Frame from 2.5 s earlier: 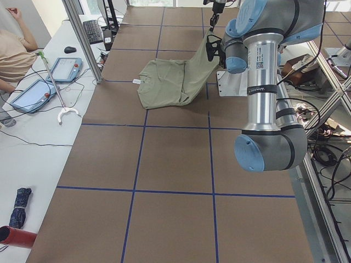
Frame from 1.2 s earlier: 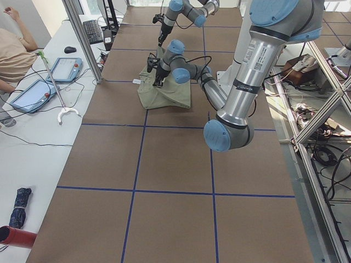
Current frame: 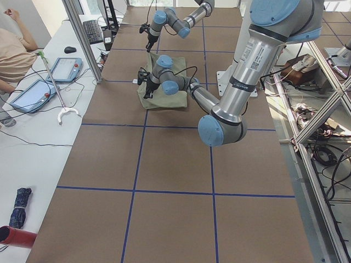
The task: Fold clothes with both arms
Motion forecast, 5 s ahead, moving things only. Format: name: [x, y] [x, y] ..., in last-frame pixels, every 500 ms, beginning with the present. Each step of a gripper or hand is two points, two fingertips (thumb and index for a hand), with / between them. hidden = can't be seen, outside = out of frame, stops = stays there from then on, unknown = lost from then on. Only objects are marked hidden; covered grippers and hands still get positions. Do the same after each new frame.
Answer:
olive green shirt: [163, 83] [163, 83] [163, 83] [163, 84] [163, 84] [162, 84] [162, 84] [162, 84] [162, 85] [160, 90] [154, 95]
person's left hand: [7, 14]/[4, 11] [6, 13]/[3, 11] [5, 12]/[2, 10] [1, 15]/[0, 8] [2, 11]/[2, 4] [4, 5]/[5, 0] outside outside outside [3, 6]/[5, 0] [4, 5]/[4, 0]
robot's left gripper: [146, 98]/[146, 98] [144, 99]/[144, 99] [141, 103]/[141, 103] [140, 103]/[142, 95] [152, 103]/[155, 92] [171, 108]/[172, 97] [179, 108]/[179, 99] [180, 107]/[179, 101] [180, 106]/[180, 105] [164, 114]/[164, 113] [123, 116]/[123, 116]
robot's right gripper: [148, 52]/[149, 52] [149, 53]/[149, 53] [149, 53]/[149, 53] [148, 54]/[150, 50] [148, 51]/[151, 44] stops

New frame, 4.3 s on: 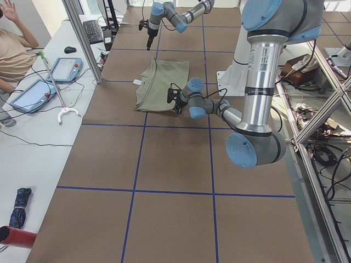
olive green shirt: [163, 87] [156, 94] [151, 97] [145, 100] [140, 102] [140, 102] [140, 102] [141, 102] [144, 100] [156, 88] [159, 85]
robot's left gripper: [175, 109]/[175, 109] [138, 117]/[138, 117] [109, 116]/[109, 116] [106, 115]/[110, 109] [111, 115]/[118, 105] stops
robot's right gripper: [148, 51]/[151, 44] [149, 51]/[151, 44] [149, 51]/[151, 45] [148, 59]/[150, 53] [144, 75]/[148, 70] [146, 82]/[148, 78] [147, 83]/[149, 80] [147, 82]/[147, 81] [153, 77]/[153, 77] [170, 68]/[170, 68] [177, 64]/[177, 63]

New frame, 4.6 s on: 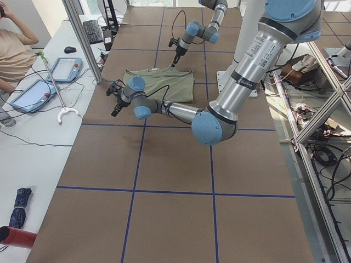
person's left hand: [2, 9]/[0, 4] [7, 9]/[6, 3] [13, 10]/[13, 3] [15, 10]/[15, 3] [13, 11]/[12, 5] [10, 11]/[9, 6] stops
robot's left gripper: [113, 115]/[120, 105] [114, 115]/[121, 105] [114, 114]/[121, 104] [114, 114]/[121, 104] [117, 114]/[123, 104] [118, 115]/[124, 104] [119, 116]/[125, 105] [120, 116]/[127, 105] [120, 116]/[127, 105] [121, 115]/[127, 105] [132, 106]/[136, 94]
robot's right gripper: [172, 67]/[172, 67] [177, 65]/[178, 63] [182, 69]/[182, 62] [192, 72]/[189, 65] [195, 74]/[193, 67] [193, 72]/[193, 70] [192, 70]/[192, 70] [192, 67]/[192, 66] [200, 70]/[200, 70] [195, 69]/[196, 64] [188, 64]/[190, 61]

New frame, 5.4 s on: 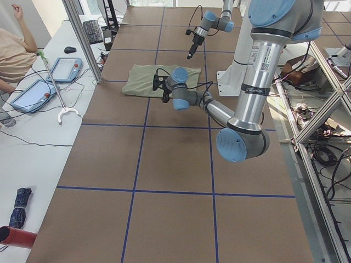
person's left hand: [14, 10]/[12, 5] [30, 25]/[29, 21] [45, 39]/[47, 37] [51, 36]/[53, 34] [54, 28]/[56, 26] [57, 25]/[59, 23] [59, 26]/[62, 24] [61, 27]/[65, 25] stops
robot's left gripper: [162, 100]/[163, 86] [186, 100]/[183, 88] [192, 98]/[187, 88] [195, 98]/[190, 88] [197, 99]/[192, 88] [197, 97]/[193, 88] [194, 93]/[194, 92] stops
robot's right gripper: [188, 60]/[190, 59] [186, 58]/[189, 57] [186, 58]/[189, 57] [186, 58]/[189, 57] [185, 58]/[189, 57] [185, 58]/[189, 57] [185, 59]/[189, 58] [187, 67]/[193, 65] [189, 72]/[195, 69] stops

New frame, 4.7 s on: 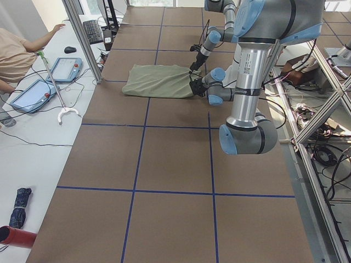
olive green shirt: [162, 82] [162, 81] [161, 80] [164, 80] [170, 81] [176, 82] stops
robot's left gripper: [194, 92]/[194, 91] [194, 92]/[194, 92] [194, 90]/[194, 90] [202, 69]/[201, 69] [207, 62]/[207, 62] [190, 75]/[190, 75] [175, 80]/[175, 79] [166, 83]/[166, 83] [164, 86]/[164, 86] [162, 87]/[162, 78] [161, 87]/[162, 76]
robot's right gripper: [190, 74]/[195, 71] [191, 75]/[194, 73] [191, 73]/[192, 73] [196, 58]/[196, 58] [199, 49]/[200, 49] [186, 60]/[187, 60] [178, 63]/[178, 63] [172, 66]/[172, 66] [166, 68]/[167, 67] [164, 68]/[168, 64] [178, 76]/[180, 69]

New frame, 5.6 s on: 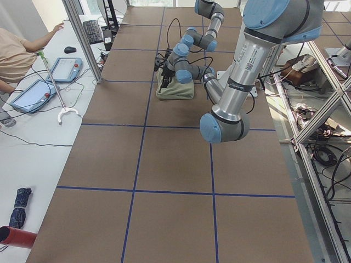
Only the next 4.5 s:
robot's left gripper: [162, 87]/[162, 76] [162, 88]/[162, 76] [162, 88]/[163, 76] [162, 88]/[163, 77] [163, 90]/[163, 79] [163, 90]/[163, 79] [163, 91]/[163, 80] [162, 95]/[162, 85] [161, 99]/[161, 88] [161, 101]/[161, 91]
robot's right gripper: [170, 77]/[172, 68] [152, 65]/[154, 56] [150, 66]/[153, 59] [157, 74]/[160, 68] [158, 74]/[160, 70] [158, 71]/[158, 71] [155, 67]/[155, 67] [152, 67]/[154, 64] [149, 61]/[152, 54] [149, 60]/[151, 53]

